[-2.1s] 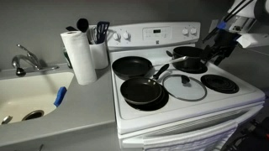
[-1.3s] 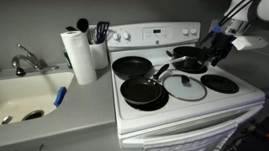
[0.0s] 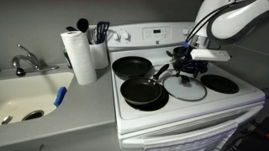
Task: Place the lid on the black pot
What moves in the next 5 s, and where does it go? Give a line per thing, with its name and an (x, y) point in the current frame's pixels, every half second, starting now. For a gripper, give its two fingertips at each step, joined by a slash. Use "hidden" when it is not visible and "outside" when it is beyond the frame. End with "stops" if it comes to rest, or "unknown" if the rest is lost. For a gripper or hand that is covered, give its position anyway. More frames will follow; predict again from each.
glass lid with black knob: (185, 87) (185, 87) (185, 87) (185, 87) (185, 87) (184, 87) (185, 88) (188, 87) (192, 84) (195, 75) (202, 64)
gripper: (193, 77)/(178, 76) (194, 79)/(178, 80) (188, 77)/(174, 78) (188, 79)/(175, 80) (191, 80)/(178, 80) (190, 80)/(177, 81) (186, 80)/(180, 81) (188, 81)/(182, 82) (191, 76)/(186, 77) (193, 67)/(188, 68) (200, 55)/(195, 57)

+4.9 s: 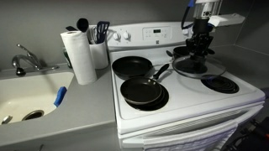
glass lid with black knob: (199, 67) (210, 56) (217, 46) (216, 47) (216, 48) (211, 46) (201, 45) (194, 45) (192, 48) (191, 50) (190, 51)
gripper: (198, 58)/(192, 59) (209, 48)/(204, 49) (216, 39)/(211, 40) (215, 38)/(210, 39) (215, 43)/(211, 44) (211, 40)/(207, 41) (201, 39)/(197, 40) (192, 40)/(189, 41) (192, 42)/(189, 43) (191, 45)/(188, 46) (191, 46)/(188, 47)

